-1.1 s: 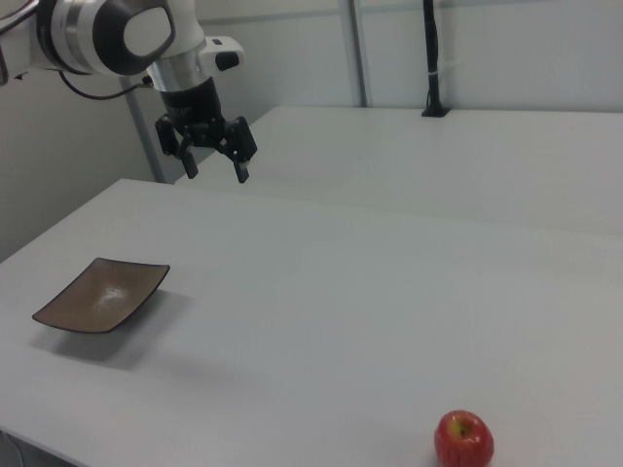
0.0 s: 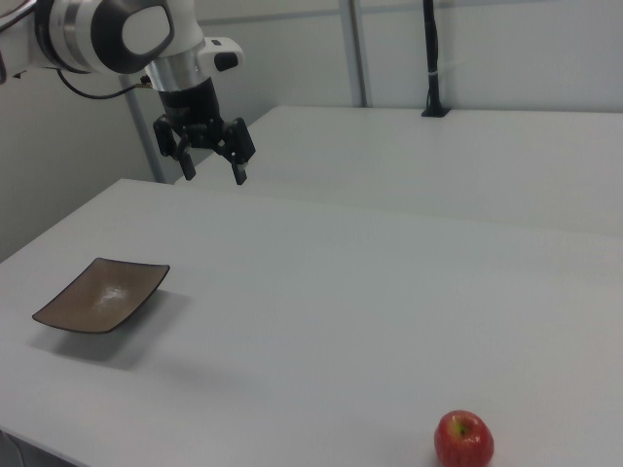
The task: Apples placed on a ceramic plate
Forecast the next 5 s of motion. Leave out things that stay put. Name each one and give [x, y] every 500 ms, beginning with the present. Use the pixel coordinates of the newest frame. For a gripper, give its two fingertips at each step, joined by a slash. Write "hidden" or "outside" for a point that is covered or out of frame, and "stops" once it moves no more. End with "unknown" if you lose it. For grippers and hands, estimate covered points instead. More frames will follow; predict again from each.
red apple: [463, 441] [463, 441] [463, 441] [463, 441] [463, 441] [463, 441] [463, 441] [462, 438] [460, 435] [458, 432] [415, 342]
gripper: [241, 183]/[195, 179] [239, 190]/[190, 188] [263, 197]/[210, 199] [325, 211]/[268, 213] [436, 273]/[373, 272] [477, 366]/[414, 359] [488, 412]/[426, 404] [496, 446]/[433, 443] [491, 463]/[435, 459] [492, 456]/[441, 453] [469, 369]/[418, 367]

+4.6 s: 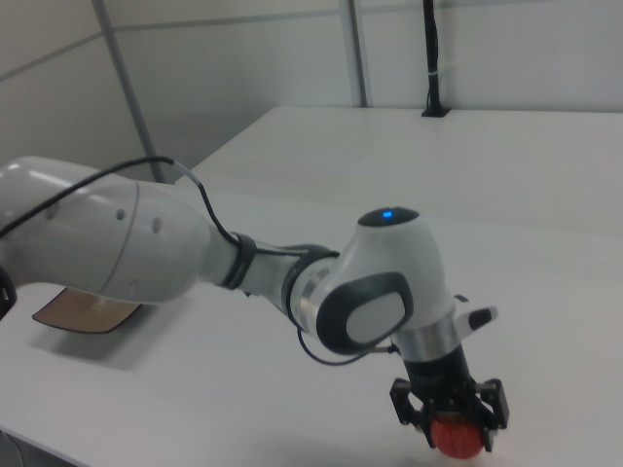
red apple: [458, 431] [401, 314] [326, 227] [239, 196] [163, 208] [110, 229] [112, 263] [109, 277] [107, 290] stops
gripper: [491, 449]/[440, 446] [453, 339]/[402, 337] [354, 230]/[306, 232] [262, 199]/[220, 202] [167, 204]/[130, 207] [128, 238]/[96, 238] [130, 282]/[101, 284] [121, 295]/[92, 298] [125, 292]/[89, 294] [125, 259]/[89, 261] [126, 195]/[90, 192]

